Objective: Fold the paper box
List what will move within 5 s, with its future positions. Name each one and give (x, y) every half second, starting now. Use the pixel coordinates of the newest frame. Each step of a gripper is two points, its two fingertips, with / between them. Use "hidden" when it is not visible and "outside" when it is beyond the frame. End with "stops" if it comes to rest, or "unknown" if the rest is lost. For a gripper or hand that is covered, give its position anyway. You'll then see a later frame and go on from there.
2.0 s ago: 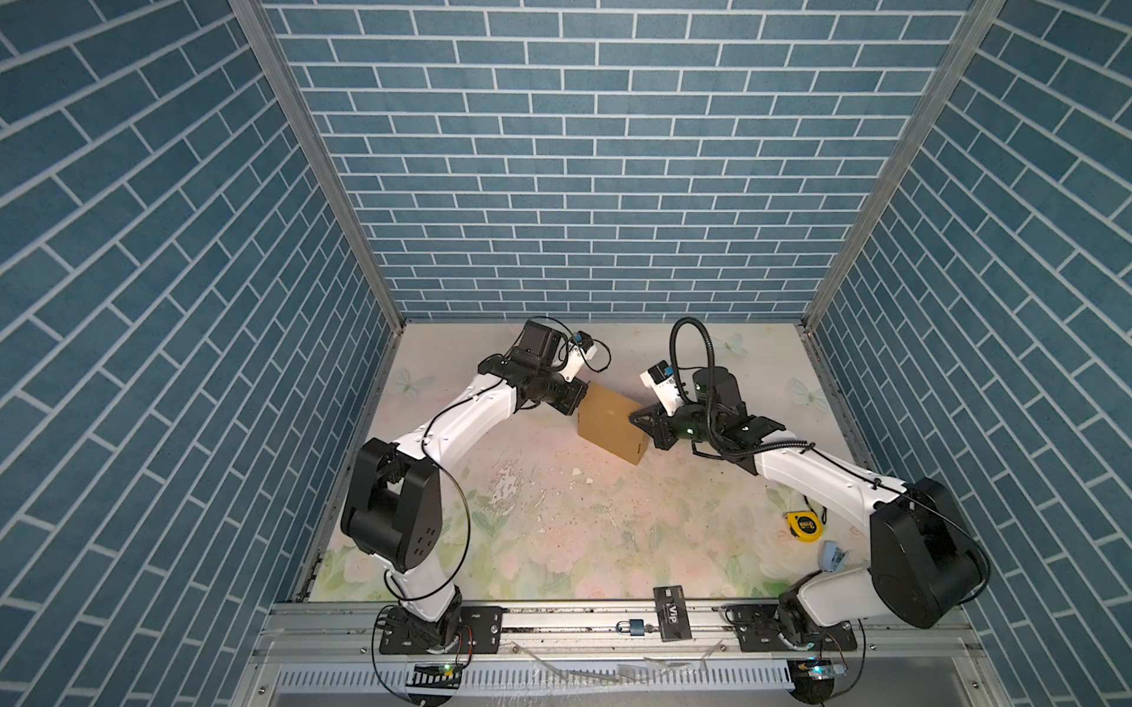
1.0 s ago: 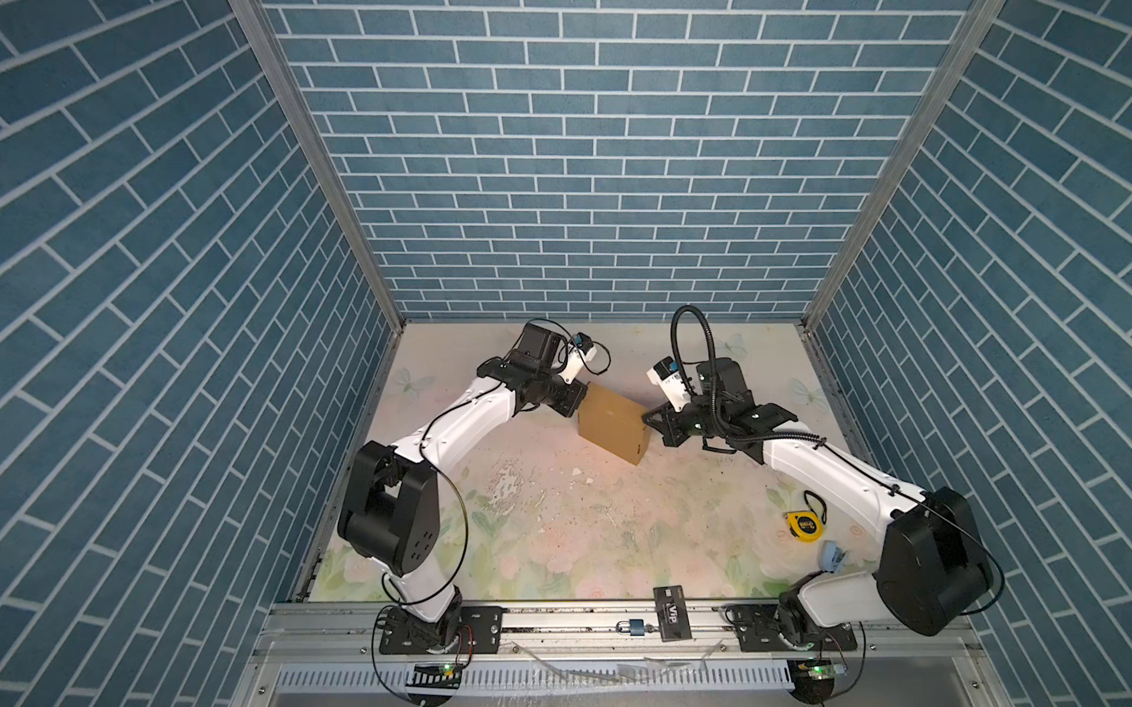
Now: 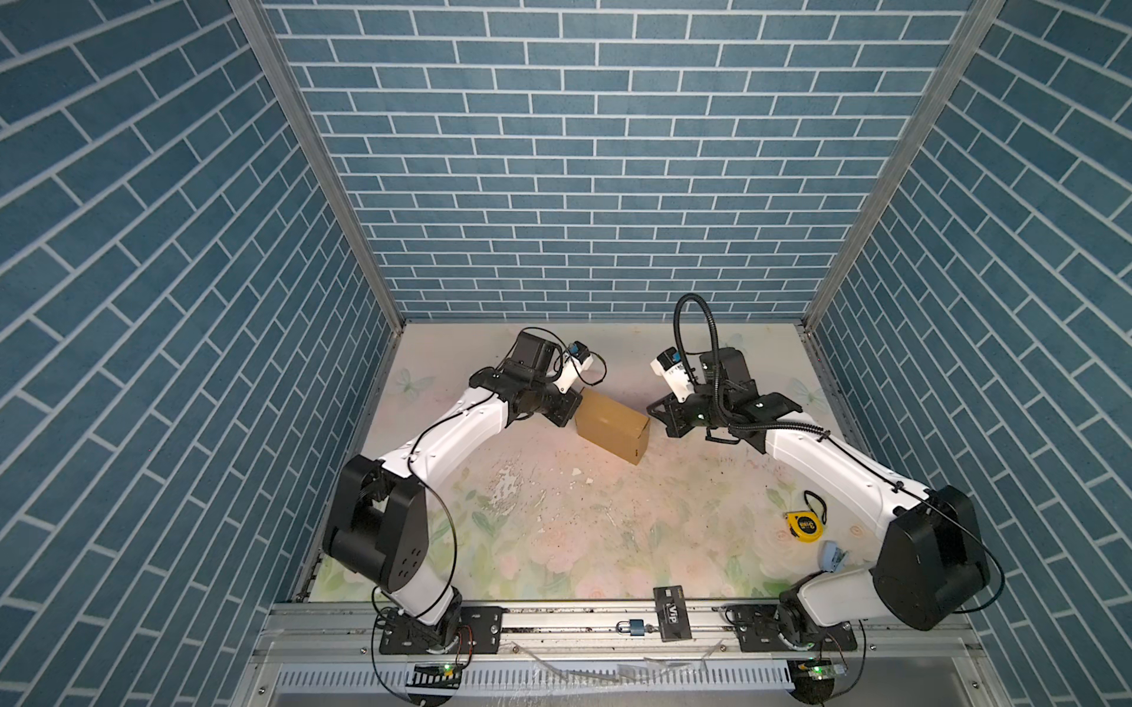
brown cardboard box: (612, 426) (604, 441) stops
robot's left gripper: (577, 404)/(578, 405) (561, 425)/(564, 428) (552, 432)/(556, 436) (549, 460)/(550, 460) (557, 448)/(557, 448) (563, 437)/(563, 438) (559, 457)/(559, 457) (563, 459)/(563, 459) (549, 439)/(556, 448) (512, 418)/(533, 433) (474, 414)/(510, 429)
robot's right gripper: (649, 409)/(650, 409) (646, 410)/(646, 410) (648, 433)/(649, 432) (643, 446)/(644, 446) (640, 448)/(640, 448) (647, 455)/(648, 455) (645, 446)/(646, 446) (640, 445)/(640, 445) (656, 432)/(658, 431) (682, 426)/(697, 422) (702, 428)/(743, 423)

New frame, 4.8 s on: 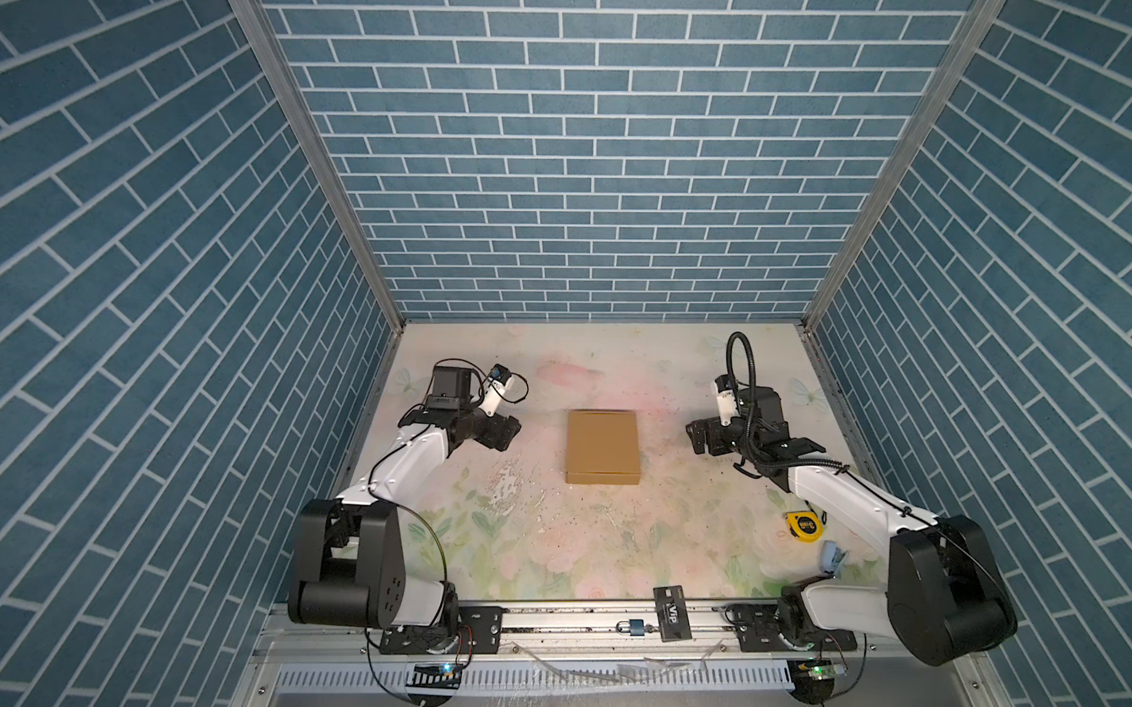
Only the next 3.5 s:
robot's left gripper: (488, 412)/(518, 428) (454, 417)/(493, 425) (450, 416)/(489, 420) (448, 413)/(486, 414) (444, 416)/(482, 414) (447, 408)/(484, 408) (462, 408)/(499, 413) (458, 410)/(498, 417)
robot's right gripper: (690, 427)/(729, 420) (729, 424)/(772, 425) (762, 422)/(807, 428) (767, 417)/(810, 424) (763, 414)/(807, 420) (754, 419)/(796, 423) (760, 416)/(803, 424) (763, 427)/(806, 435)

